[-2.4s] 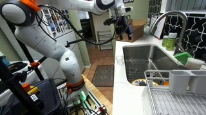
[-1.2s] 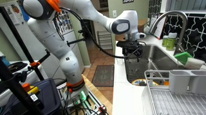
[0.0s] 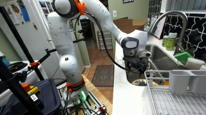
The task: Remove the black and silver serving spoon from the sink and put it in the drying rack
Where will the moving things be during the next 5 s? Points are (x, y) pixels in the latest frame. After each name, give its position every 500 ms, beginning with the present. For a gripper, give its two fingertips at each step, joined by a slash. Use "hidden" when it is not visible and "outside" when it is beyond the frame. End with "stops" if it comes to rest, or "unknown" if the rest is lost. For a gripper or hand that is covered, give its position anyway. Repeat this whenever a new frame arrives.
black and silver serving spoon: (152, 82) (152, 82) (152, 82) (152, 82) (152, 82) (152, 82) (151, 81) (149, 79) (149, 79) (149, 79) (149, 76)
gripper: (140, 77)/(130, 72) (143, 84)/(133, 79) (144, 87)/(134, 82) (144, 90)/(135, 85) (143, 90)/(139, 88) (142, 89)/(140, 88) (143, 86)/(141, 85) (145, 82)/(143, 81) (145, 81)/(143, 80) (147, 78)/(145, 77) (148, 75)/(146, 74)

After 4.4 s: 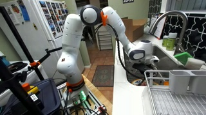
black and silver serving spoon: (149, 79) (149, 77) (147, 72) (146, 70) (146, 69) (146, 69) (147, 67) (150, 59) (152, 51) (155, 45) (158, 39)
gripper: (147, 79)/(145, 78) (148, 76)/(146, 75) (151, 69)/(149, 69) (151, 67)/(149, 66) (151, 67)/(149, 66) (151, 67)/(149, 66) (152, 65)/(150, 65) (160, 60)/(158, 59) (162, 48)/(161, 47) (170, 34)/(168, 34) (171, 33)/(168, 33)

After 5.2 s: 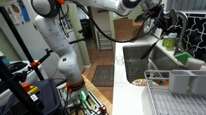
black and silver serving spoon: (160, 36) (177, 30) (190, 32) (195, 36) (197, 41) (198, 45) (196, 49) (194, 53) (191, 55) (189, 57) (189, 58)
gripper: (171, 33)/(168, 33) (190, 20)/(187, 21) outside outside outside outside outside outside (204, 48)/(202, 48) (200, 51)/(198, 51) (202, 54)/(195, 53)

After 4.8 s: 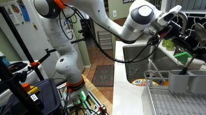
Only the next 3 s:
gripper: (201, 53)/(196, 52) (203, 53)/(191, 52) (195, 47)/(184, 47) (168, 27)/(160, 27) (150, 11)/(143, 11) outside/(147, 1) outside

